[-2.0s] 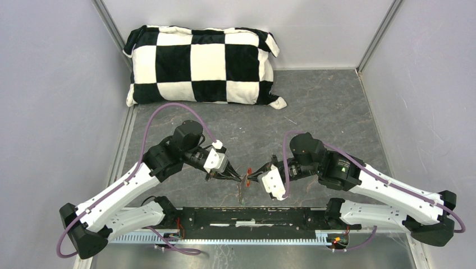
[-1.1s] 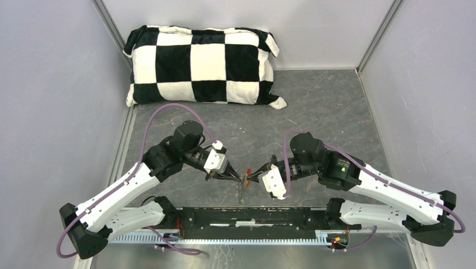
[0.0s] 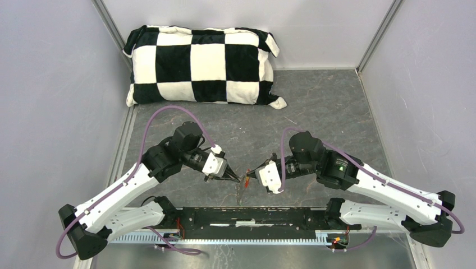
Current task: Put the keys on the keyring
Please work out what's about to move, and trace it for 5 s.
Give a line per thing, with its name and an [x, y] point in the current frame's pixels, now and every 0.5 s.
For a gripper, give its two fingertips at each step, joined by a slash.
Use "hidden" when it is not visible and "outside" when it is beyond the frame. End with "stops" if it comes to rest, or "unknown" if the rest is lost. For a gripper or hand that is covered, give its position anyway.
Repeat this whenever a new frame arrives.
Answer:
yellow-headed key: [248, 177] [246, 179] [246, 178] [246, 178] [246, 178] [246, 178] [246, 177] [246, 176] [246, 177] [243, 177] [237, 175]
robot's right gripper: [247, 175]/[247, 175] [245, 177]/[245, 177] [245, 177]/[245, 177] [246, 177]/[246, 177] [246, 177]/[246, 177] [245, 177]/[245, 177] [246, 174]/[246, 174] [245, 174]/[245, 174] [241, 173]/[241, 173] [237, 172]/[237, 172] [235, 166]/[235, 166]

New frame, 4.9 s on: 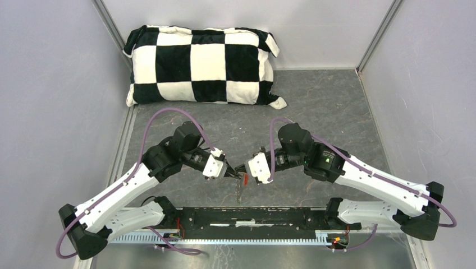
yellow-headed key: [240, 175] [225, 174] [232, 181] [231, 179] [231, 178] [231, 178] [230, 179] [230, 180] [230, 182] stops
robot's left gripper: [241, 178]/[241, 178] [247, 171]/[247, 171] [245, 174]/[245, 174] [236, 180]/[236, 180] [231, 189]/[231, 189] [231, 185]/[231, 185] [233, 180]/[233, 180] [234, 174]/[233, 178] [234, 175]/[234, 176] [234, 176]/[234, 176] [233, 180]/[233, 180]
robot's right gripper: [235, 170]/[235, 170] [232, 159]/[231, 157] [234, 159]/[232, 154] [253, 156]/[255, 141] [243, 178]/[242, 168] [236, 189]/[234, 178] [230, 185]/[230, 183] [232, 178]/[232, 178] [233, 177]/[233, 177] [233, 179]/[233, 177] [251, 171]/[255, 156]

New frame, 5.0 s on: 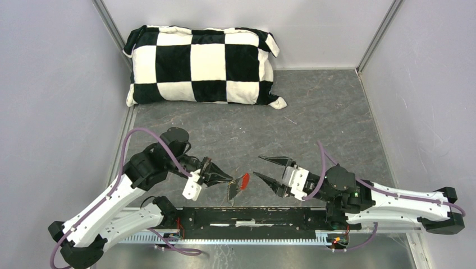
metal keyring with red tag: [237, 187] [234, 188] [226, 188] [218, 189] [217, 187] [217, 187] [217, 189] [228, 186] [237, 184] [241, 183] [244, 181]
yellow-headed key: [232, 184] [230, 180] [230, 181] [230, 181] [230, 182] [233, 181] [236, 180] [245, 173] [247, 170] [248, 171] [250, 172]
robot's left gripper: [232, 181]/[232, 181] [228, 181]/[228, 181] [216, 176]/[216, 176] [214, 179]/[214, 179] [213, 180]/[213, 180] [213, 182]/[213, 182] [213, 182]/[213, 182] [222, 181]/[222, 181] [233, 180]/[233, 180] [241, 174]/[241, 174] [245, 171]/[245, 171]
robot's right gripper: [252, 171]/[257, 157] [257, 172]/[263, 160] [244, 188]/[245, 178] [233, 193]/[233, 186] [231, 190]/[232, 183] [232, 188]/[232, 184] [235, 180]/[235, 180] [246, 170]/[246, 170] [248, 167]/[248, 167] [250, 169]/[250, 169] [254, 170]/[254, 170]

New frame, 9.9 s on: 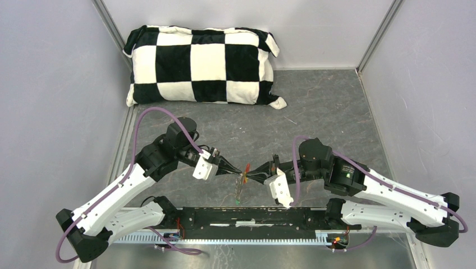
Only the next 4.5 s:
metal keyring with red tag: [242, 181] [242, 183] [241, 183] [243, 182] [245, 180] [246, 178] [244, 182] [243, 186] [241, 179] [239, 171]
yellow-headed key: [245, 177] [246, 179] [247, 179] [246, 175] [249, 170] [249, 169] [249, 170] [247, 170] [242, 164] [238, 158]
robot's left gripper: [241, 174]/[241, 174] [241, 174]/[241, 174] [241, 174]/[241, 174] [241, 174]/[241, 174] [244, 171]/[244, 171] [246, 170]/[246, 170] [244, 171]/[244, 171] [243, 173]/[243, 173] [241, 164]/[241, 164] [237, 160]/[237, 160]
robot's right gripper: [246, 175]/[246, 175] [245, 175]/[245, 175] [243, 175]/[243, 175] [238, 169]/[238, 169] [239, 164]/[238, 162] [238, 163]/[235, 157] [236, 164]/[232, 157] [234, 167]/[231, 158] [231, 158]/[228, 150] [226, 154]/[223, 146]

